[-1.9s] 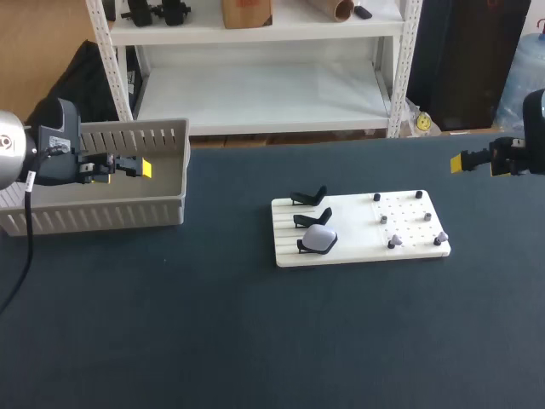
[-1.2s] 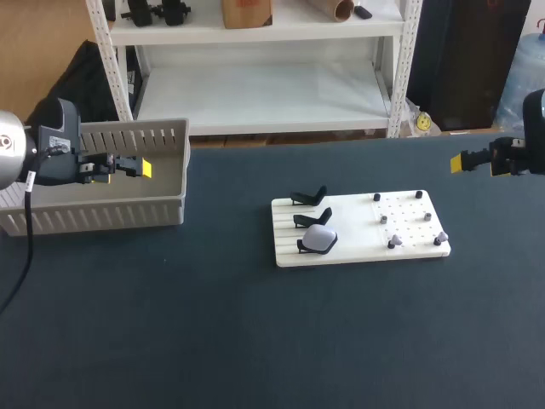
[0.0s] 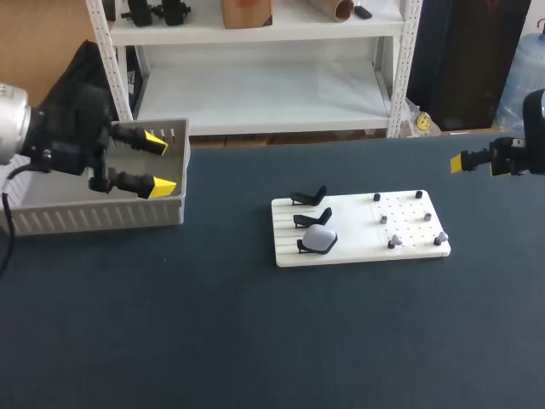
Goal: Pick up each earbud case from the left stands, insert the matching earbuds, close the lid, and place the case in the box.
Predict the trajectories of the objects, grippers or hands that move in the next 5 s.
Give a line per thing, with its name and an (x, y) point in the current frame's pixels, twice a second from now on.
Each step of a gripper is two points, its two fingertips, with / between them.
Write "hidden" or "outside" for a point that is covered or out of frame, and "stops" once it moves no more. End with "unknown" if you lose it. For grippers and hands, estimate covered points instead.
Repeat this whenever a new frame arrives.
robot's left gripper: (165, 150)/(173, 186) (185, 170)/(185, 203) (222, 190)/(226, 228) (256, 193)/(260, 230) (286, 198)/(292, 235) (294, 205)/(301, 241) (292, 209)/(301, 245) (296, 216)/(305, 252) (304, 219)/(311, 245) (311, 223)/(315, 247) (317, 231)/(321, 249)

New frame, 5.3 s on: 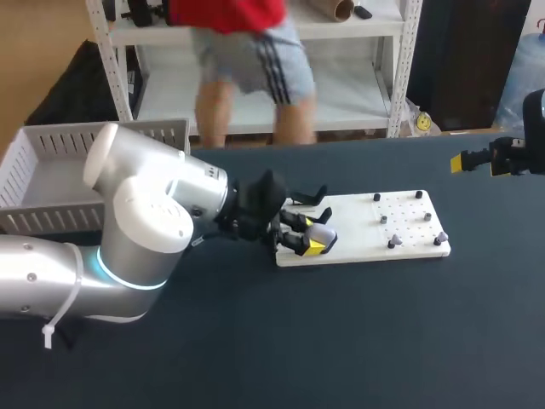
lavender earbud case: (320, 236) (319, 230) (316, 217) (314, 193) (315, 176) (316, 176) (318, 176) (324, 172) (338, 165) (348, 169) (352, 174)
robot's left gripper: (318, 234)/(321, 248) (320, 235)/(322, 244) (317, 223)/(318, 233) (313, 196)/(316, 206) (312, 179)/(315, 190) (311, 180)/(314, 191) (322, 181)/(325, 191) (327, 173)/(330, 183) (344, 162)/(346, 173) (352, 170)/(353, 180) (357, 172)/(358, 183)
robot's right gripper: (455, 167)/(492, 171) (455, 167)/(492, 171) (455, 167)/(492, 171) (455, 167)/(492, 171) (455, 167)/(492, 171) (455, 167)/(492, 171) (445, 168)/(482, 169) (410, 174)/(448, 172) (374, 187)/(413, 183) (363, 183)/(403, 179) (355, 179)/(397, 175)

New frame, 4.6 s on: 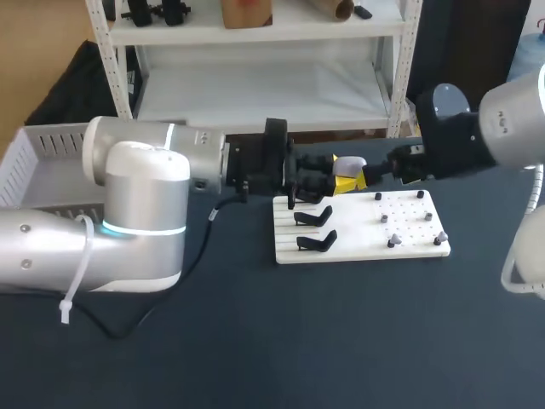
lavender earbud case: (349, 170) (352, 175) (355, 180) (349, 171) (347, 173) (336, 170) (344, 170) (347, 171) stops
robot's left gripper: (354, 170)/(355, 181) (358, 173)/(359, 184) (360, 180)/(361, 191) (354, 172)/(356, 183) (353, 178)/(354, 189) (339, 172)/(340, 183) (347, 173)/(349, 183) (352, 177)/(354, 186) stops
robot's right gripper: (361, 183)/(402, 179) (355, 178)/(396, 173) (355, 169)/(397, 163) (360, 177)/(402, 172) (359, 173)/(401, 167) (379, 176)/(421, 165) (413, 208)/(457, 196) (424, 221)/(471, 207) (426, 220)/(478, 205) (437, 231)/(486, 209) (451, 245)/(493, 220)

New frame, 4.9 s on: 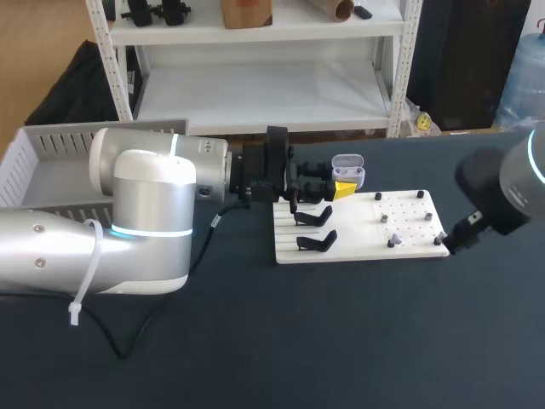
robot's right gripper: (452, 247)/(493, 219) (438, 248)/(481, 223) (441, 245)/(470, 230) (441, 247)/(462, 237) (436, 248)/(456, 240) (437, 247)/(457, 239) (440, 244)/(454, 239) (441, 246)/(453, 241) (439, 244)/(452, 239) (441, 244)/(450, 241) (446, 234)/(454, 231)

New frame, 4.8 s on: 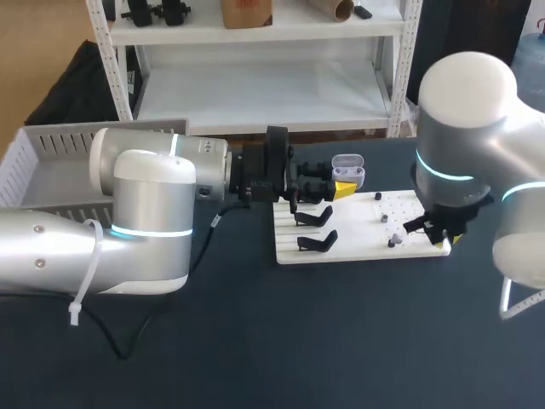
lavender earbud: (445, 234) (455, 227) (464, 219) (473, 211) (473, 211) (452, 195) (431, 181) (415, 170) (407, 166) hidden hidden
robot's right gripper: (442, 242)/(451, 239) (451, 229)/(460, 225) (458, 222)/(468, 220) (466, 220)/(476, 218) (466, 221)/(476, 218) (447, 204)/(458, 204) (427, 190)/(438, 193) (414, 179)/(426, 180) (406, 175)/(417, 177) (377, 174)/(387, 177) (357, 171)/(367, 173)

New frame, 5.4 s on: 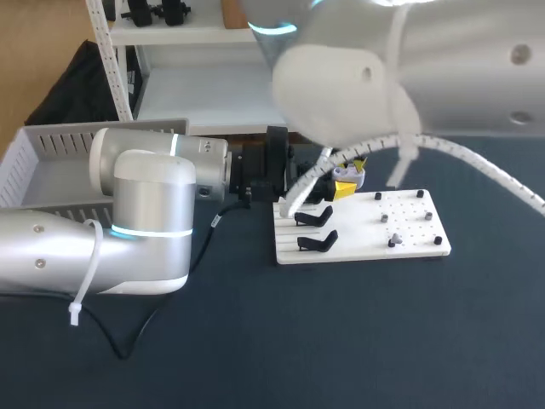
lavender earbud: (350, 162) (349, 165) (350, 172) stops

